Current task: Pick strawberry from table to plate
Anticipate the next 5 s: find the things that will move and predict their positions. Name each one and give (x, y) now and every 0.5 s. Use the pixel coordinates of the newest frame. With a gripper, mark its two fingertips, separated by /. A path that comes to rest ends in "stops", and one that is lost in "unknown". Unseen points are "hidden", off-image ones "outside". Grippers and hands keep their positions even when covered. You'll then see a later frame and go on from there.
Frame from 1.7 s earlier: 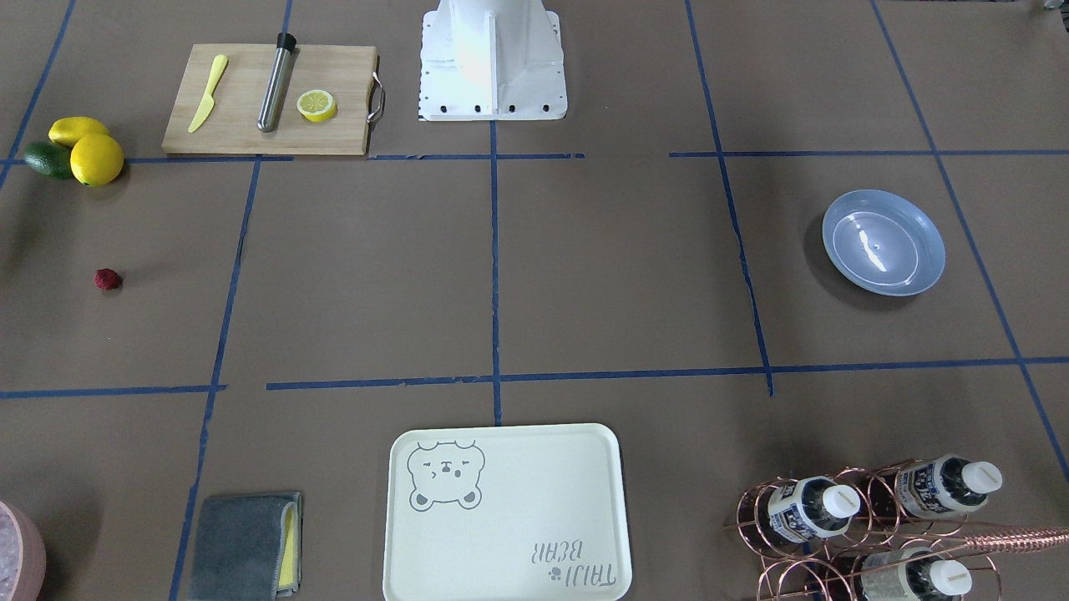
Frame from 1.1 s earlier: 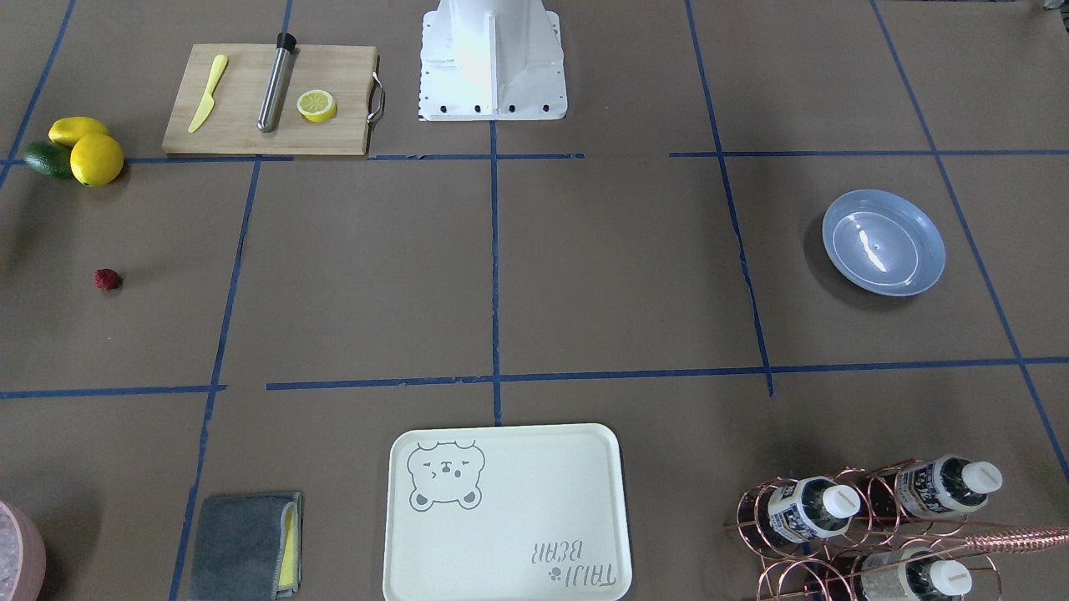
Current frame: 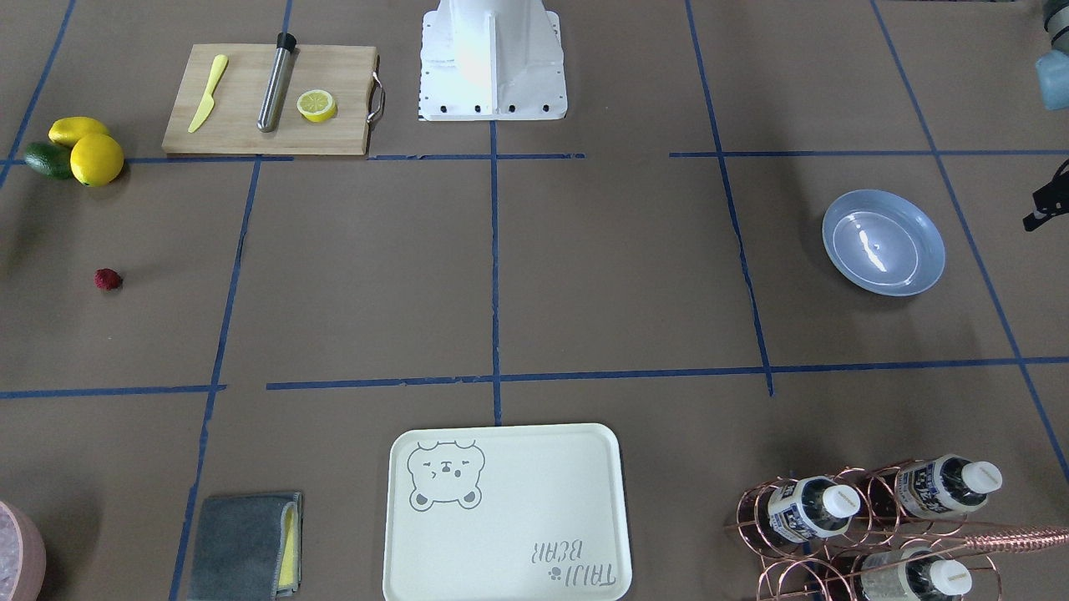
blue plate: (884, 242) (884, 242) (884, 242) (861, 241) (830, 240) (798, 239) (637, 240) (520, 244) (491, 252) stops
robot's left gripper: outside/(1027, 226) (996, 247)/(949, 239) (960, 249)/(916, 239) (948, 249)/(913, 240) (927, 246)/(923, 245) (869, 241)/(867, 240) (673, 237)/(671, 236) (565, 241)/(562, 241) (548, 244)/(545, 244) (552, 246)/(540, 245) (581, 251)/(550, 248)

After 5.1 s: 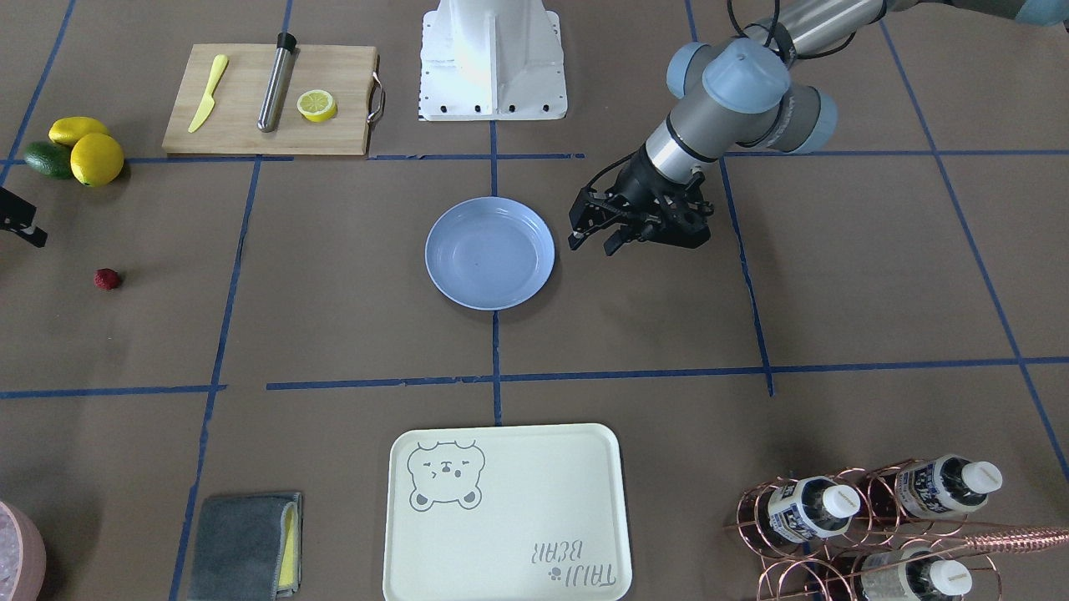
red strawberry: (107, 279) (107, 279) (107, 279) (107, 279) (143, 272) (207, 259) (328, 245) (432, 238) (453, 245) (475, 251) (486, 254)
robot's left gripper: (602, 251)/(569, 246) (647, 247)/(611, 239) (652, 246)/(615, 238) (654, 243)/(617, 235) stops
robot's right gripper: (37, 243)/outside (122, 260)/(62, 264) (134, 270)/(80, 273) (134, 279)/(88, 282) (125, 280)/(105, 281) (187, 263)/(166, 265) (356, 245)/(337, 246) (471, 242)/(452, 241) (494, 255)/(476, 254) stops

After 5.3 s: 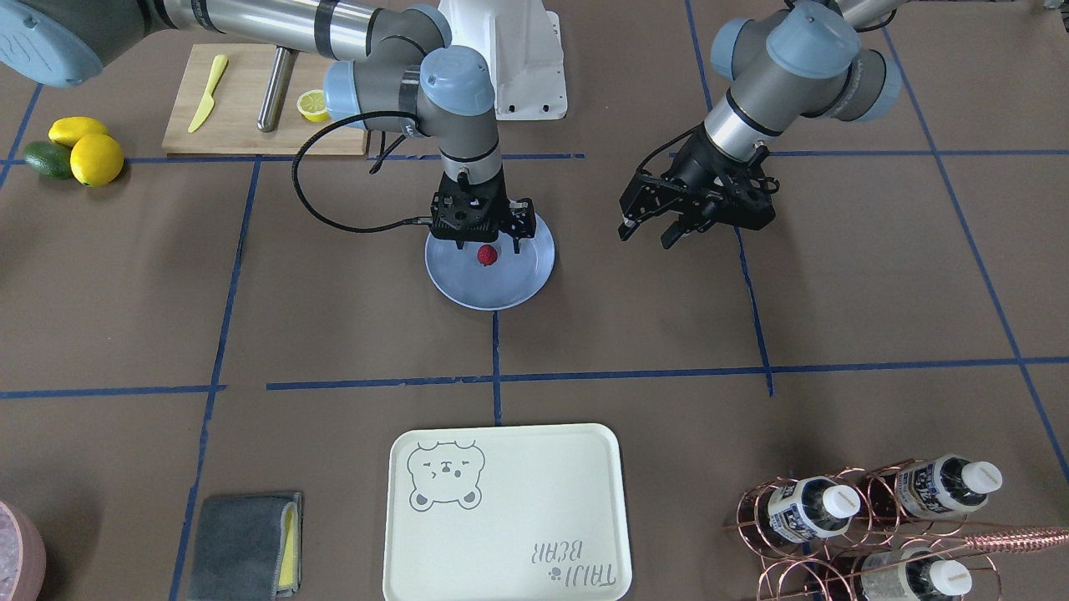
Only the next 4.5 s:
robot's left gripper: (661, 244)/(622, 237) (686, 248)/(646, 239) (820, 242)/(777, 228) (1002, 241)/(951, 223) outside outside outside outside outside outside
robot's right gripper: (513, 254)/(465, 251) (479, 228)/(421, 225) (313, 224)/(247, 226) (100, 223)/(25, 232) outside outside stops

